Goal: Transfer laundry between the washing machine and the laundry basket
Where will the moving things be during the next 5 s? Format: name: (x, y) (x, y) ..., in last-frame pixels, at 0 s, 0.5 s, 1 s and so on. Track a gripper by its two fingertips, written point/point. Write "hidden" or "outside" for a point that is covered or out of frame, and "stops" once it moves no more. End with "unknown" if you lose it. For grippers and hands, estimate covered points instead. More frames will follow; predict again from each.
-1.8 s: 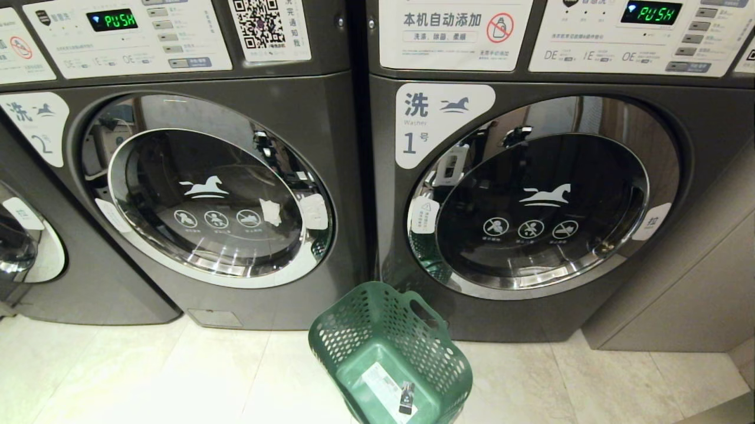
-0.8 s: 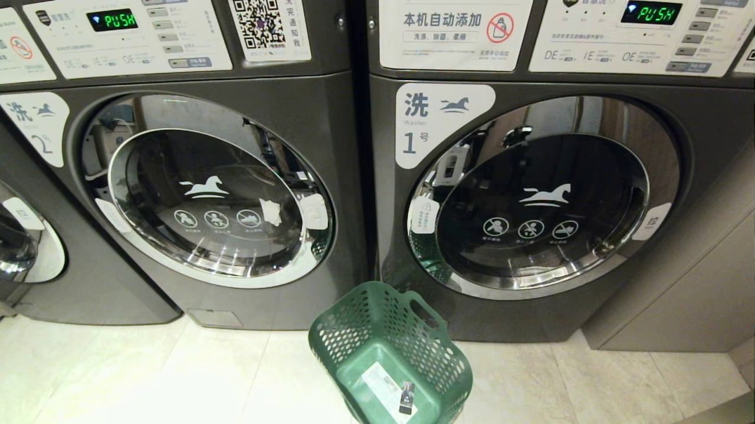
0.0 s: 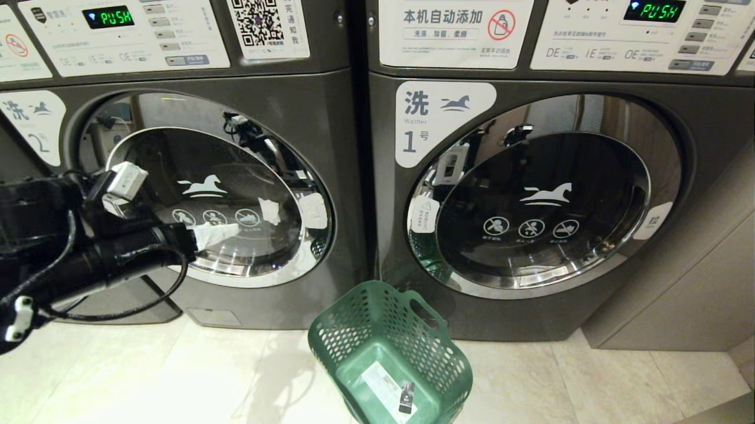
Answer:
robot's left gripper: (207, 230)/(235, 229) (233, 226)/(257, 237) (260, 219)/(284, 237) (266, 219)/(291, 237) (271, 223)/(296, 237) (285, 210)/(309, 225) (289, 211)/(313, 225) (300, 212)/(323, 228) (302, 213)/(327, 229) (290, 216)/(317, 231) (288, 211)/(315, 225)

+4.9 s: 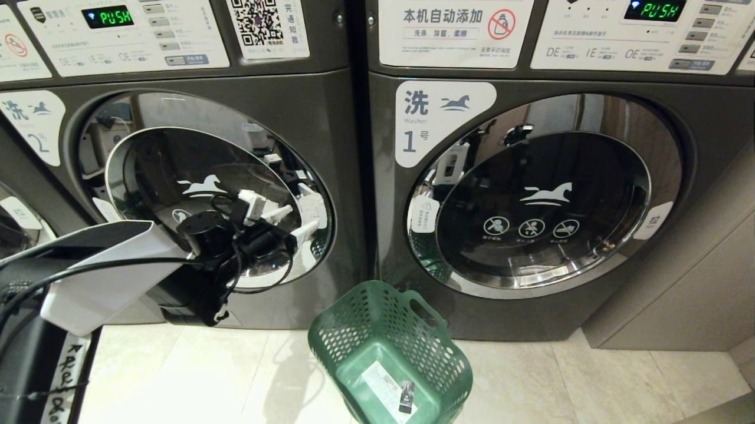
robot's left gripper: (287, 210)/(315, 224) (293, 211)/(320, 225) (300, 203)/(325, 216) (306, 209)/(330, 224) (310, 215)/(330, 232) (310, 208)/(329, 223) (317, 211)/(332, 228) (324, 211)/(338, 231) (331, 214)/(343, 237) (331, 218)/(341, 241) (331, 224)/(341, 247)

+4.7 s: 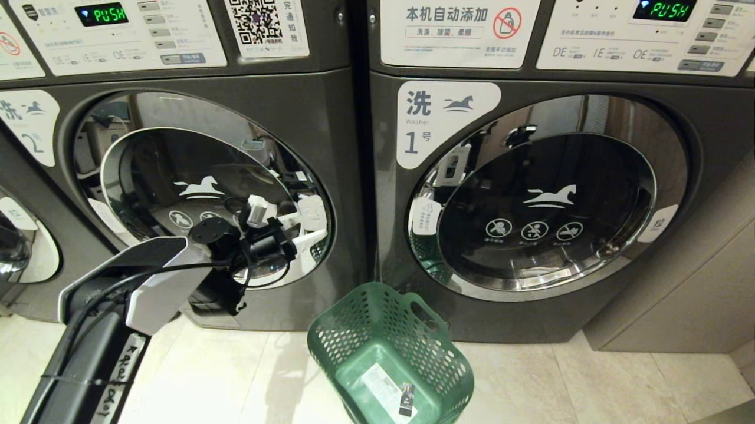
robot's left gripper: (331, 220)/(341, 243) (332, 224)/(341, 248) (332, 233)/(340, 258) (329, 233)/(338, 258) (269, 231)/(281, 251) (232, 220)/(246, 238) (8, 184)/(42, 197) outside (175, 237)/(189, 247) (263, 236)/(277, 252) (277, 227)/(295, 242)

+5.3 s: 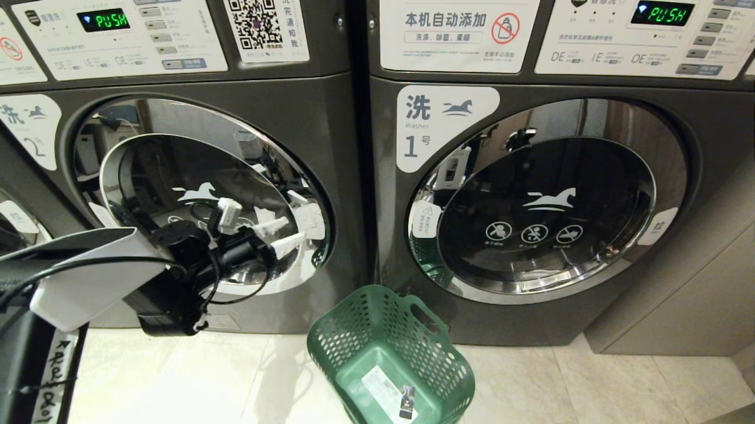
round glass washing machine door: (202, 197) (202, 197) (200, 198) (199, 199) (197, 200) (195, 200) (197, 200) (183, 217) (142, 252) (75, 296) (33, 304)
robot's left gripper: (283, 222)/(302, 237) (295, 218)/(315, 233) (302, 219)/(323, 234) (311, 220)/(331, 236) (305, 236)/(324, 252) (278, 240)/(298, 252) (216, 215)/(240, 226) outside/(54, 128) outside outside/(25, 305) outside

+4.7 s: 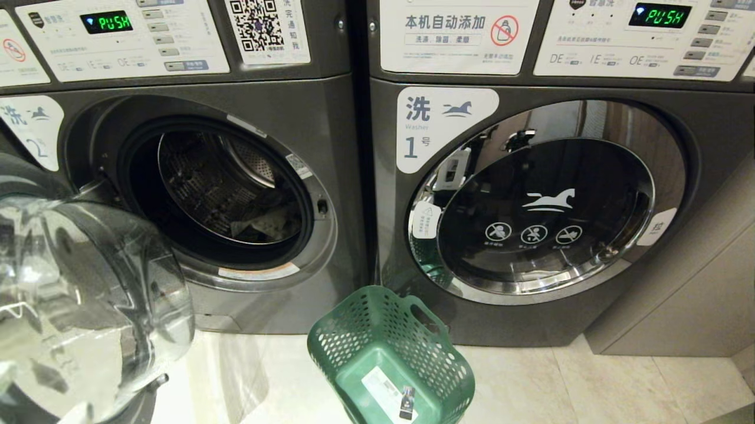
round glass washing machine door: (50, 302) (25, 305) (24, 305) (34, 304) (45, 302) (63, 298) (83, 294) (94, 290) stops
robot's left gripper: (18, 362)/(97, 397) outside outside outside outside outside outside (86, 181)/(130, 188) (124, 201)/(183, 208) (51, 188)/(130, 201) (24, 195)/(77, 203)

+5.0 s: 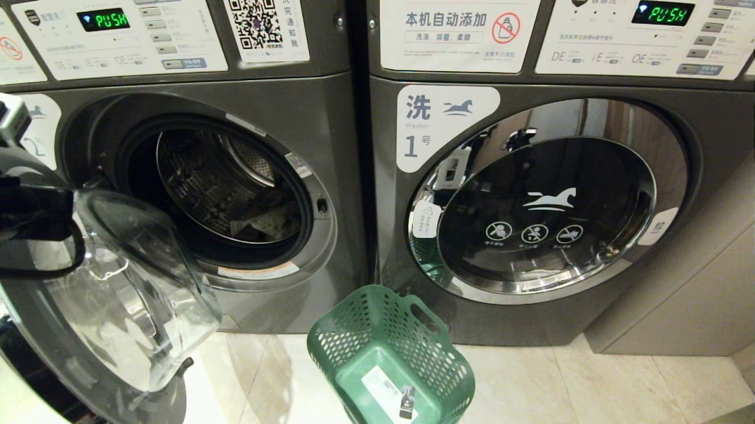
round glass washing machine door: (96, 290) (61, 299) (39, 302) (17, 305) (12, 304) (8, 303) (3, 298) (2, 290) (6, 279) stops
robot's left gripper: (24, 195)/(77, 203) outside outside outside outside outside outside outside outside (16, 371)/(19, 372) outside

